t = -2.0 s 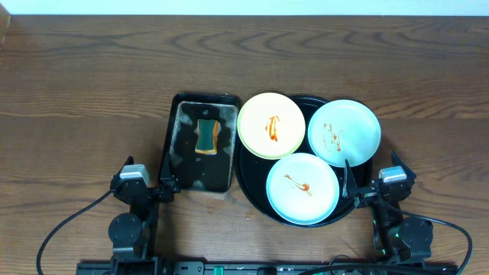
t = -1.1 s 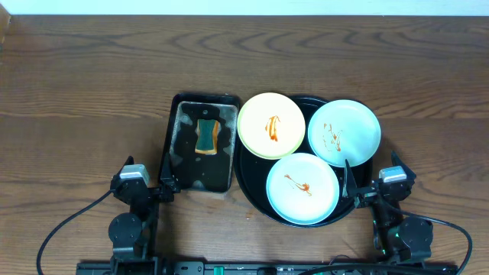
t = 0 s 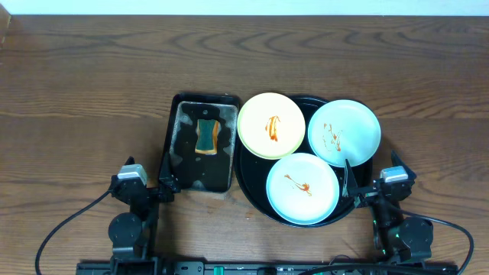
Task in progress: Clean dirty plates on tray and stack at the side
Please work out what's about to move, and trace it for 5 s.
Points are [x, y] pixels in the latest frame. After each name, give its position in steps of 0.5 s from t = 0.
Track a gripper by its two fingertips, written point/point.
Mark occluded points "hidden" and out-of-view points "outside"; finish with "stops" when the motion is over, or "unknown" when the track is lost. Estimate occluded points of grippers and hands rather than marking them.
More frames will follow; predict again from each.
yellow plate: [271, 126] [271, 126] [271, 126] [271, 126] [271, 126] [271, 126] [271, 126] [273, 122] [276, 117] stops
robot's left gripper: [132, 159]/[165, 155] [132, 163]/[166, 156] [144, 150]/[176, 143] [161, 146]/[193, 142] [166, 131]/[197, 128] [189, 138]/[215, 138] [188, 134]/[213, 134] [187, 134]/[211, 135] [187, 134]/[211, 135] [187, 134]/[211, 135] [200, 137]/[204, 137]
robot's right gripper: [347, 160]/[389, 153] [346, 159]/[387, 154] [344, 152]/[383, 150] [328, 160]/[362, 158] [331, 170]/[360, 171] [332, 175]/[350, 176] [328, 176]/[339, 177] [332, 176]/[332, 176] [332, 183]/[332, 183] stops

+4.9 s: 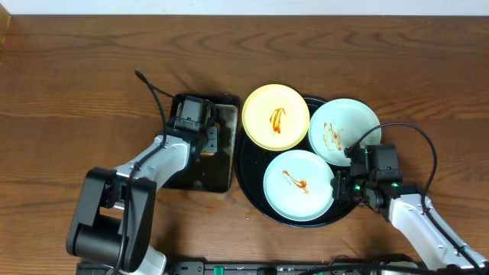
green and orange sponge: [208, 137] [204, 127] [204, 109] [202, 89] [200, 83] [211, 121] [238, 143] [272, 160] [306, 178] [312, 183] [298, 176]
robot's left gripper: [197, 137]/[207, 137] [200, 131]/[202, 131] [196, 117]/[198, 117] [199, 90]/[201, 90] [193, 78]/[194, 78] [208, 126]/[210, 125] [242, 144]/[243, 144] [295, 166]/[297, 166] [313, 180]/[314, 180] [313, 184]/[315, 184] [294, 172]/[296, 172]

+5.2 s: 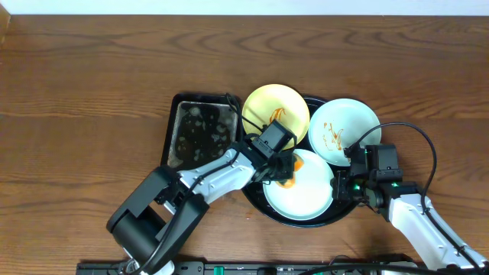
green and orange sponge: [288, 170] [277, 157] [267, 146] [276, 162] [285, 175] [284, 170] [288, 172] [291, 174] [290, 171] [275, 157] hidden
robot's left gripper: [286, 170]/[287, 170] [268, 152]/[270, 152] [246, 139]/[248, 139] [280, 161]/[282, 161] [277, 173]/[278, 174] [295, 174]/[296, 175] [299, 186]/[300, 187] [298, 186]/[299, 187] [277, 160]/[278, 161] [261, 153]/[263, 154] [225, 131]/[227, 131]

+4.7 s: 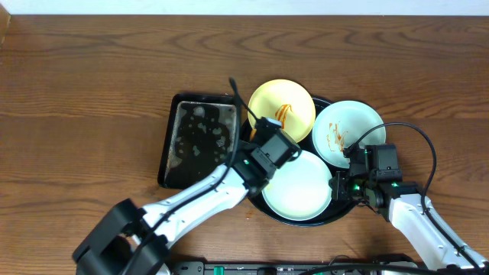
light blue plate: [297, 185] [297, 186] [297, 187] [296, 180] [310, 177] [322, 181] [333, 171] [324, 148] [314, 126] [328, 114] [359, 104]
robot's left gripper: [252, 146]/[253, 147] [207, 129]/[208, 129] [198, 132]/[200, 132] stops
robot's right gripper: [331, 183]/[331, 183] [331, 185]/[332, 185] [331, 186]/[331, 186] [327, 175]/[327, 175] [347, 172]/[347, 172] [358, 180]/[358, 180] [369, 162]/[369, 162] [353, 133]/[353, 133] [340, 120]/[340, 120] [343, 115]/[343, 115] [409, 94]/[409, 94]

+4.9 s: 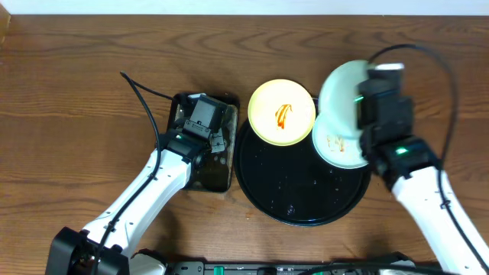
green and orange sponge: hidden hidden hidden hidden hidden hidden hidden hidden [273, 142] [299, 164] [294, 170]
light blue plate: [348, 99] [399, 123] [429, 138] stops
light blue plate: [348, 134] [348, 134] [348, 134] [348, 134] [348, 134] [347, 135] [340, 137] [320, 157] [306, 170] stops
robot's left gripper: [199, 133]/[201, 133] [199, 133]/[201, 133] [199, 133]/[201, 133] [199, 133]/[201, 133] [199, 133]/[201, 133] [199, 133]/[201, 133] [199, 133]/[201, 133] [214, 130]/[215, 130] [267, 142]/[269, 143] [298, 167]/[299, 167] [290, 170]/[291, 171]
robot's right gripper: [388, 97]/[388, 97] [485, 119]/[485, 119] [461, 128]/[461, 128] [398, 115]/[425, 128] [384, 119]/[403, 128] [378, 132]/[379, 132] [376, 139]/[376, 139] [352, 158]/[352, 158] [337, 178]/[337, 178] stops

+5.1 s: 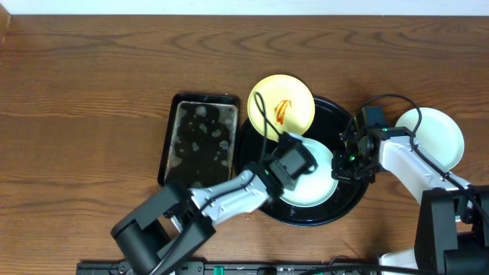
green and orange sponge: [293, 171] [297, 170] [300, 169] [300, 169] [297, 171] [303, 178] [303, 181] [283, 161] hidden hidden hidden
light blue plate: [303, 172] [304, 172] [304, 172] [304, 173] [304, 173] [304, 174] [303, 173] [301, 171] [304, 166] [310, 157] [332, 135]
robot's left gripper: [281, 161]/[283, 162] [293, 169]/[294, 170] [304, 156]/[306, 157] [297, 155]/[298, 156] [285, 160]/[286, 161] [305, 176]/[306, 177] [303, 176]/[304, 177] [271, 158]/[272, 158] [243, 142]/[245, 142] [194, 129]/[196, 129] [178, 128]/[179, 127]
robot's right gripper: [336, 177]/[336, 177] [336, 177]/[336, 177] [336, 177]/[336, 177] [336, 178]/[336, 178] [336, 178]/[336, 178] [336, 178]/[336, 178] [336, 178]/[336, 178] [334, 175]/[334, 175] [334, 171]/[334, 171] [343, 153]/[343, 153] [372, 126]/[372, 126]

